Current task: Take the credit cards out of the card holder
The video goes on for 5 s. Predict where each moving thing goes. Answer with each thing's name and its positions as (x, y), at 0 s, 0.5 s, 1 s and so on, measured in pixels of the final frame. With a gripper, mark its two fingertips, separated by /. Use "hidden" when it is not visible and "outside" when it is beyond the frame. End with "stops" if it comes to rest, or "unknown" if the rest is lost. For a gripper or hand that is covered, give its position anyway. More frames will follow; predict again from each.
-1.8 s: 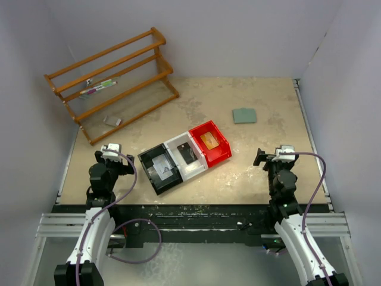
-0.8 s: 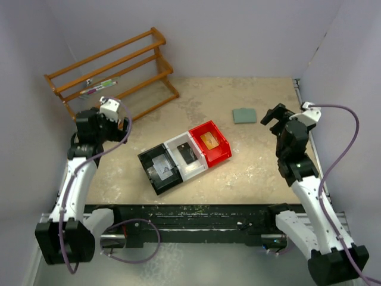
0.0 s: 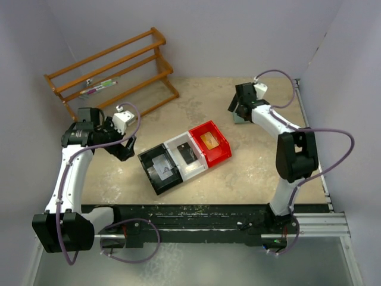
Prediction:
black, white and red bin tray: (185, 157) (185, 157) (186, 157) (185, 141) (185, 135) (185, 132) stops
robot's left gripper: (120, 142)/(135, 154) (134, 157)/(145, 171) (129, 152)/(142, 165) (123, 138)/(139, 151) (121, 140)/(138, 152) (120, 142)/(137, 155) stops
robot's right gripper: (235, 108)/(252, 117) (218, 120)/(235, 123) (215, 134)/(226, 134) (219, 137)/(223, 137) (221, 131)/(224, 131) (213, 123)/(227, 125) (240, 103)/(258, 111) (233, 111)/(249, 120) (234, 107)/(246, 120) (237, 116)/(248, 128) (243, 123)/(258, 134)

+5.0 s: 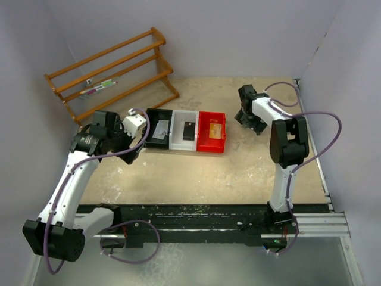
green card holder: (251, 119) (251, 119) (251, 119) (251, 119) (252, 119) (253, 120) (254, 120) (252, 118) (237, 104) (187, 108) (152, 110)
robot's left gripper: (121, 143)/(138, 156) (121, 144)/(138, 157) (121, 144)/(138, 157) (120, 144)/(137, 157) (121, 145)/(137, 158) (121, 145)/(138, 158) (121, 144)/(138, 158) (121, 143)/(138, 157) (124, 134)/(141, 147) (118, 114)/(136, 118) (131, 112)/(143, 113)
robot's right gripper: (243, 123)/(258, 134) (241, 100)/(253, 113) (242, 112)/(254, 124) (243, 117)/(255, 129) (244, 118)/(258, 128) (245, 119)/(261, 127) (246, 117)/(262, 125) (245, 118)/(258, 124) (233, 103)/(245, 108) (179, 112)/(191, 110) (150, 119)/(161, 113)

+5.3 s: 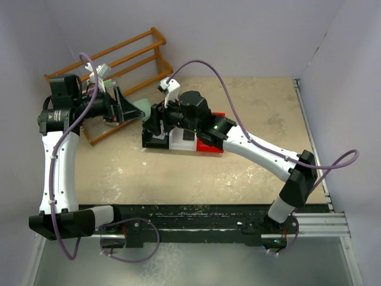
green card holder: (143, 110) (139, 111) (138, 114) (142, 122) (146, 127) (149, 116) (152, 105) (164, 101) (148, 124) (146, 122) (141, 121)
robot's left gripper: (134, 113)/(144, 112) (132, 113)/(139, 112) (135, 113)/(135, 113) (136, 118)/(136, 118) (138, 122)/(138, 122) (136, 121)/(139, 127) (126, 118)/(138, 122) (128, 117)/(136, 115) (127, 112)/(132, 108) (127, 117)/(133, 114) (130, 121)/(132, 120)
robot's right gripper: (142, 121)/(153, 114) (137, 125)/(148, 116) (132, 129)/(145, 118) (156, 119)/(163, 111) (149, 133)/(146, 126) (143, 134)/(143, 133) (153, 112)/(155, 110) (169, 105)/(172, 103) (150, 125)/(152, 124) (150, 121)/(152, 119) (140, 123)/(142, 122)

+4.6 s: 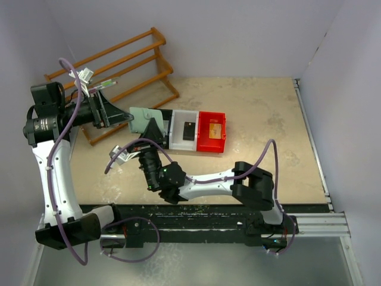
green card holder: (146, 121) (140, 120) (135, 120) (135, 121) (139, 126) (141, 128) (145, 130) (142, 134) (138, 135) (139, 134) (142, 131)
robot's left gripper: (127, 117)/(133, 115) (131, 121)/(131, 120) (126, 118)/(127, 117) (128, 117)/(129, 117) (131, 122)/(131, 123) (132, 126)/(132, 127) (129, 127)/(134, 133) (131, 128)/(135, 132) (133, 129)/(133, 130) (133, 127)/(133, 128) (124, 122)/(132, 127)
robot's right gripper: (149, 120)/(150, 119) (140, 123)/(142, 122) (137, 130)/(150, 117) (149, 127)/(158, 106) (148, 145)/(143, 132) (145, 137)/(144, 136) (151, 136)/(151, 135) (147, 138)/(147, 137) (143, 143)/(143, 133) (147, 134)/(145, 129) (145, 127)/(145, 127)

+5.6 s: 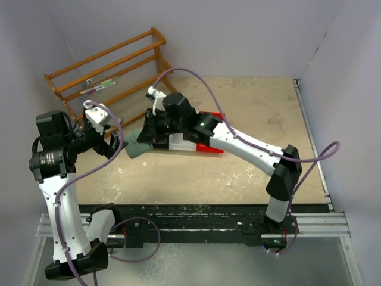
green card holder: (138, 144) (140, 147) (140, 148) (139, 150) (139, 153) (137, 149) (135, 145) (134, 150) (134, 156) (138, 157) (143, 155)
robot's left gripper: (112, 127)/(128, 142) (124, 136)/(137, 152) (128, 138)/(136, 148) (128, 138)/(136, 146) (128, 142)/(136, 151) (130, 142)/(135, 146) (130, 141)/(131, 142) (126, 138)/(126, 138) (121, 134)/(128, 139) (126, 137)/(135, 144) (130, 141)/(142, 154)
robot's right gripper: (137, 136)/(138, 136) (137, 139)/(139, 138) (138, 138)/(139, 138) (135, 145)/(136, 145) (135, 147)/(136, 146) (134, 141)/(135, 141) (132, 138)/(133, 138) (133, 145)/(134, 145) (132, 152)/(133, 152) (139, 150)/(140, 149) (141, 148)/(142, 147)

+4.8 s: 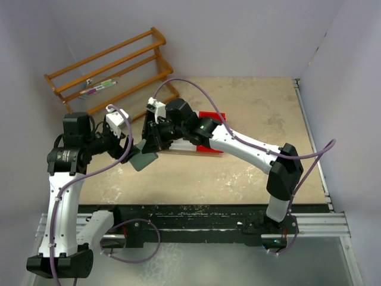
green card holder: (143, 155) (143, 154) (143, 154) (143, 157) (139, 155) (134, 150) (133, 144) (138, 140) (143, 138) (148, 135) (146, 161)
robot's left gripper: (127, 137)/(140, 150) (128, 138)/(137, 147) (128, 140)/(133, 145) (126, 140)/(135, 150) (134, 149)/(134, 149) (129, 141)/(129, 141) (126, 134)/(126, 134) (126, 131)/(126, 131) (126, 131)/(126, 131) (120, 125)/(137, 137) (130, 134)/(141, 149)
robot's right gripper: (141, 149)/(142, 148) (141, 148)/(142, 147) (142, 147)/(143, 147) (141, 150)/(142, 150) (141, 152)/(141, 151) (141, 140)/(149, 132) (138, 144)/(151, 127) (121, 155)/(137, 137) (128, 143)/(128, 143) (147, 130)/(147, 130) (144, 155)/(144, 155)

